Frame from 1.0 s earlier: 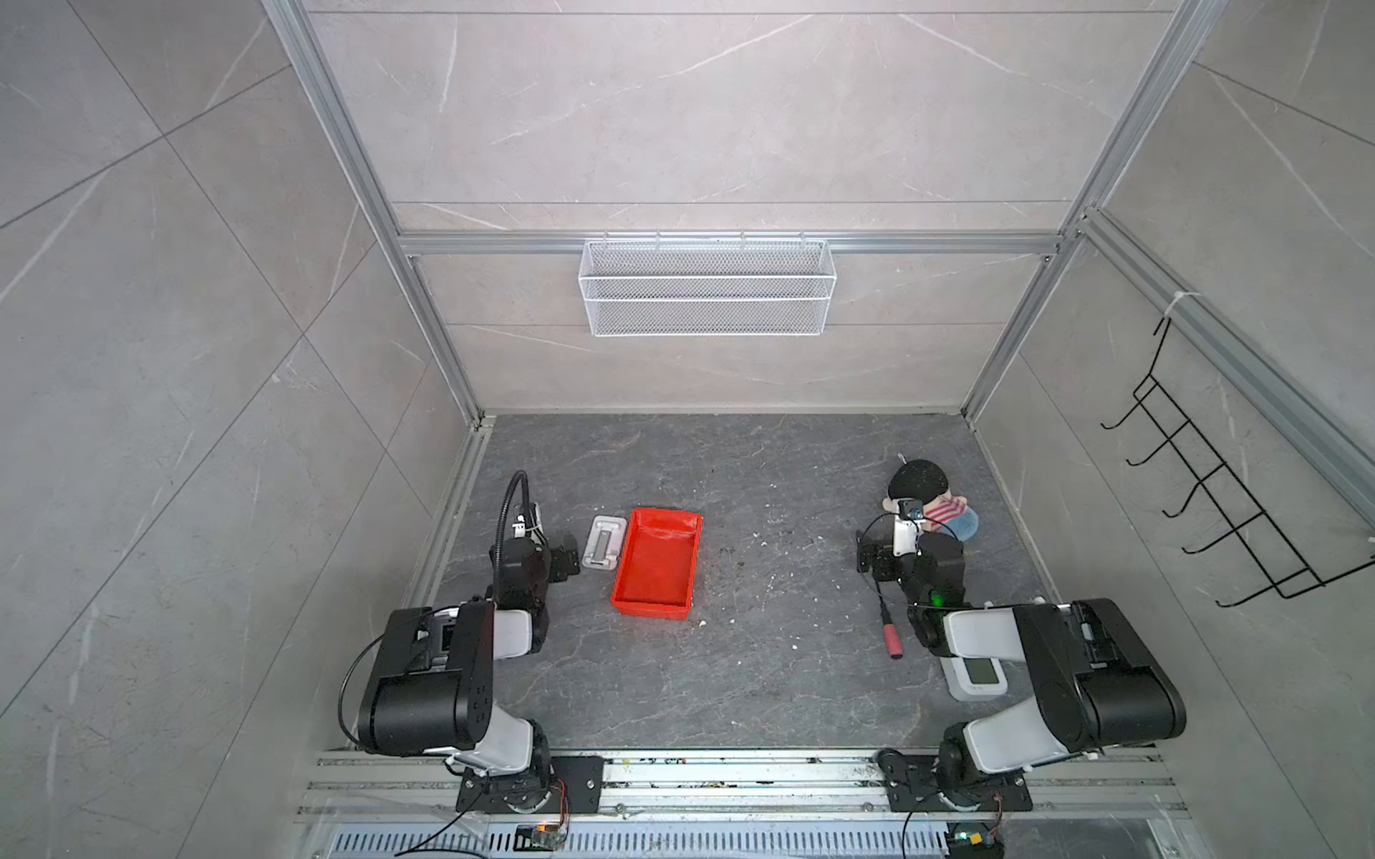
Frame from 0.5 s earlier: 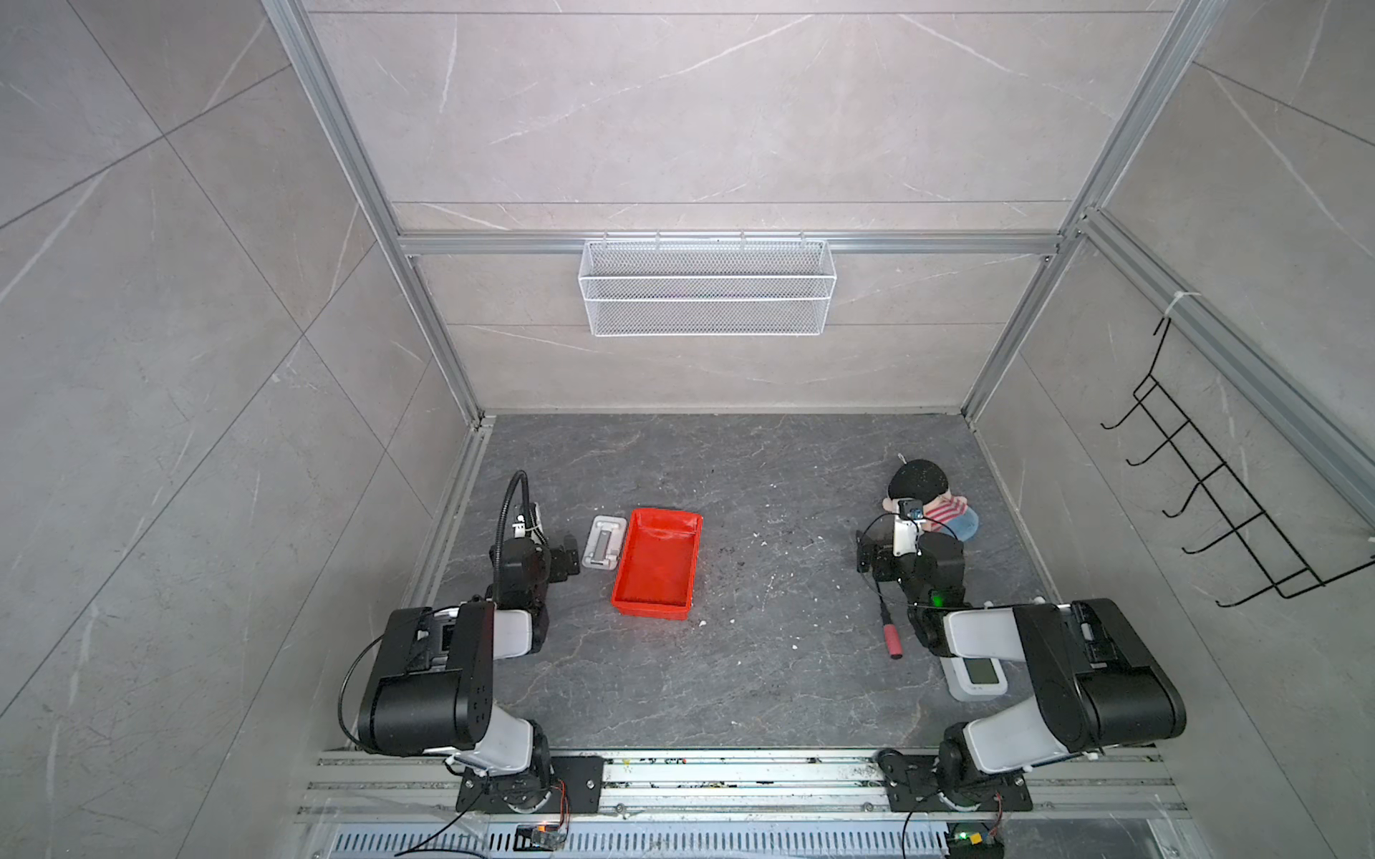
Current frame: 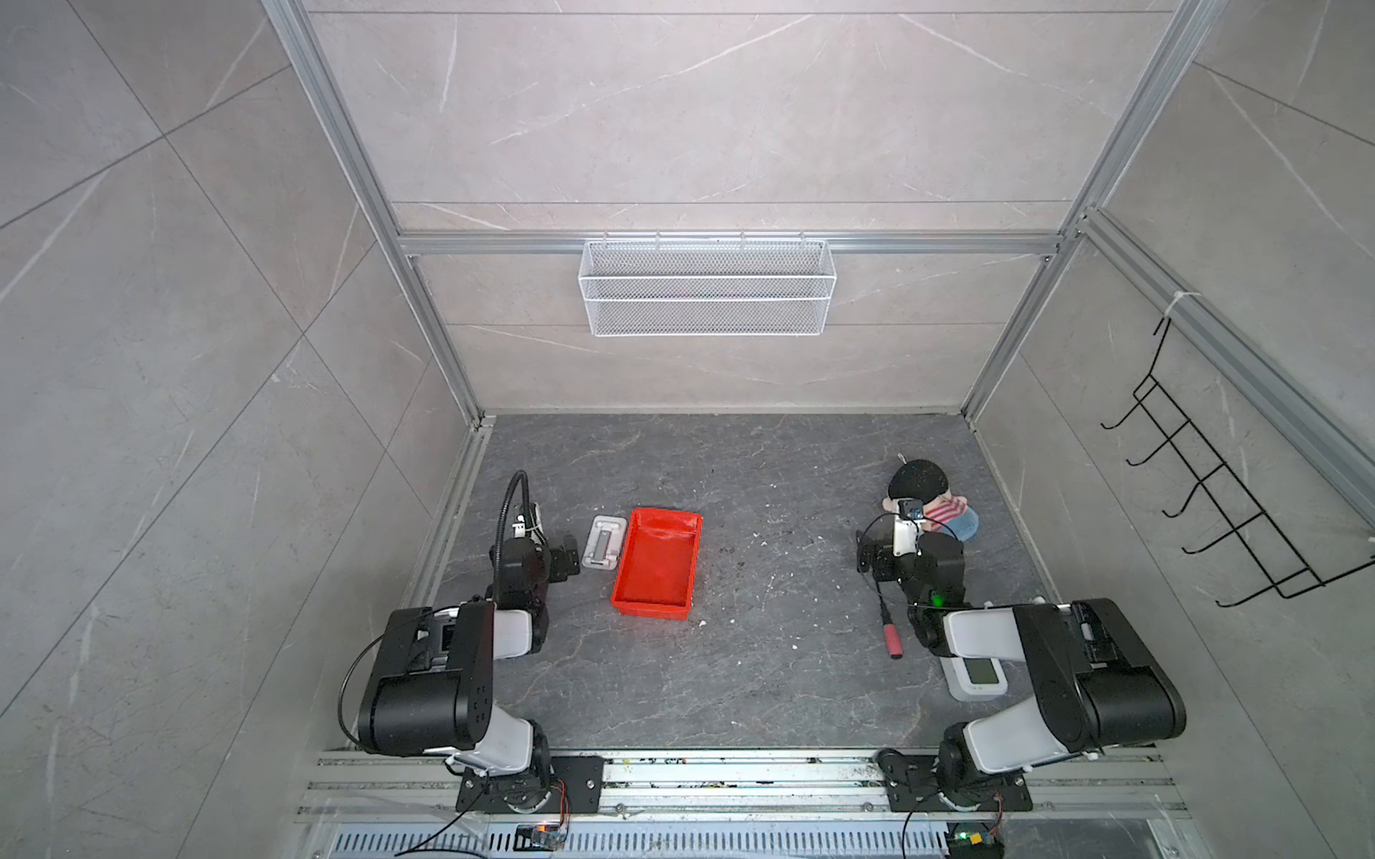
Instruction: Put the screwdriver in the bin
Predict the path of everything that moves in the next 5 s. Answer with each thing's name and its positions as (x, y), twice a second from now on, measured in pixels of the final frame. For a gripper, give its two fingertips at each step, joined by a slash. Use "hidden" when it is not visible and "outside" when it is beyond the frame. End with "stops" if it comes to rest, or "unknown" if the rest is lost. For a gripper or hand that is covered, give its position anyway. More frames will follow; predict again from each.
red-handled screwdriver: (887, 621) (887, 621) (887, 621) (887, 621) (887, 621) (887, 621) (885, 618) (885, 614) (855, 554) (789, 524) (748, 510)
left gripper: (576, 569)/(574, 548) (587, 566)/(587, 535) (641, 575)/(651, 540) (685, 593)/(703, 568) (694, 617)/(720, 595) (695, 631)/(728, 611) (696, 630)/(730, 611) (696, 625)/(730, 604) (728, 577)/(743, 557) (749, 521)/(725, 504) (743, 513)/(733, 493)
right gripper: (862, 569)/(859, 537) (868, 561)/(865, 522) (877, 566)/(871, 524) (878, 570)/(878, 535) (890, 600)/(873, 582) (900, 626)/(873, 621) (896, 637)/(880, 637) (894, 636)/(879, 636) (860, 587)/(849, 579) (795, 558)/(784, 545) (756, 547)/(745, 534)

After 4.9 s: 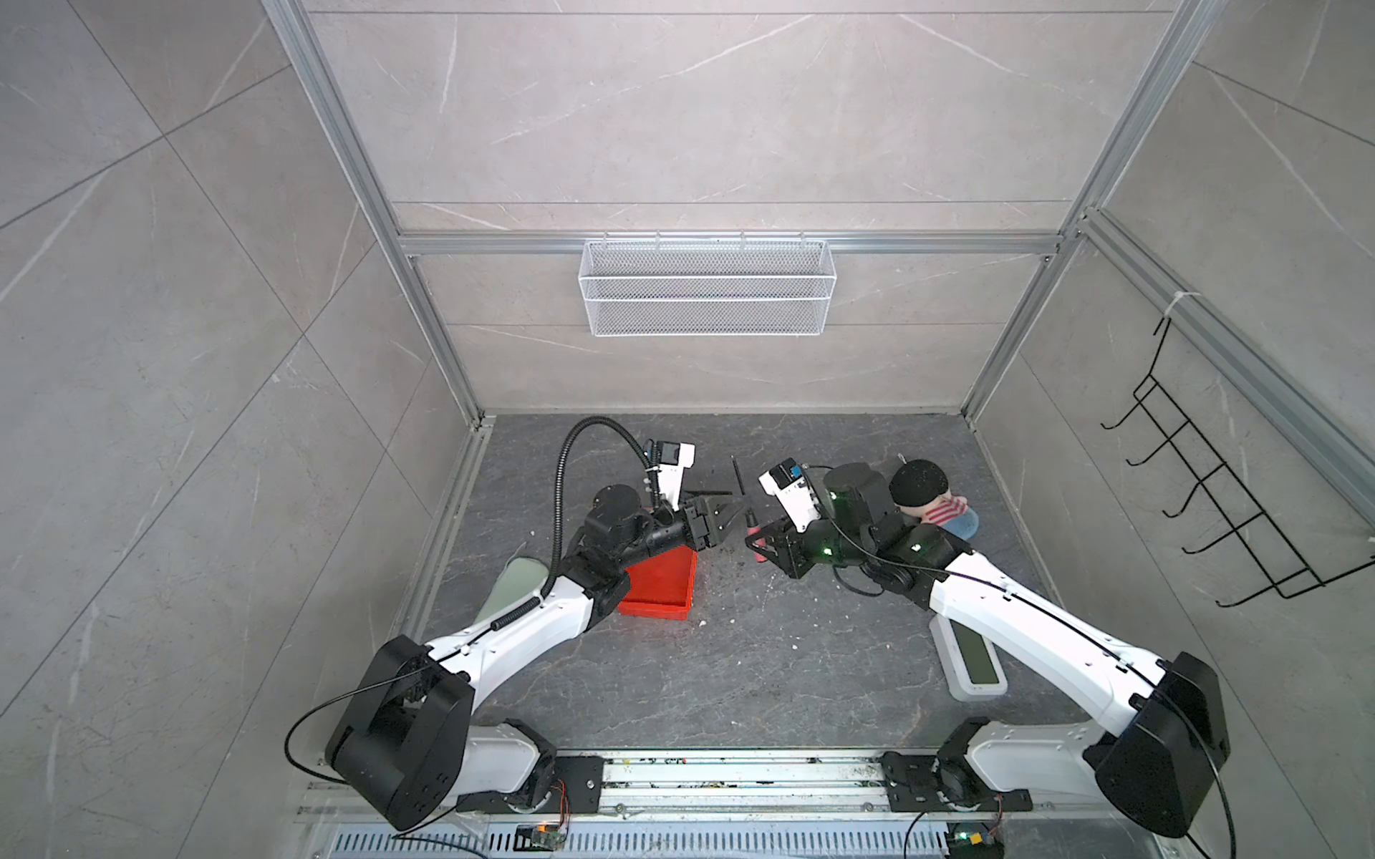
red-handled screwdriver: (750, 513) (739, 496) (734, 499) (709, 514) (675, 535) (661, 558) (660, 565) (654, 568) stops
left gripper: (743, 513)/(733, 492) (741, 511)/(735, 498) (740, 514)/(735, 503) (715, 531)/(709, 523) (679, 554)/(670, 552) (666, 572)/(653, 570) (664, 578)/(650, 576) (667, 576)/(645, 572) (656, 575)/(630, 567) (620, 585)/(605, 568) (585, 595)/(581, 569)
right gripper: (758, 550)/(748, 537) (748, 535)/(737, 524) (756, 556)/(729, 530) (748, 586)/(714, 555) (732, 618)/(696, 586) (728, 620)/(691, 585) (726, 622)/(690, 586) (727, 624)/(691, 587) (748, 620)/(717, 584) (797, 606)/(779, 572) (845, 593)/(841, 561)

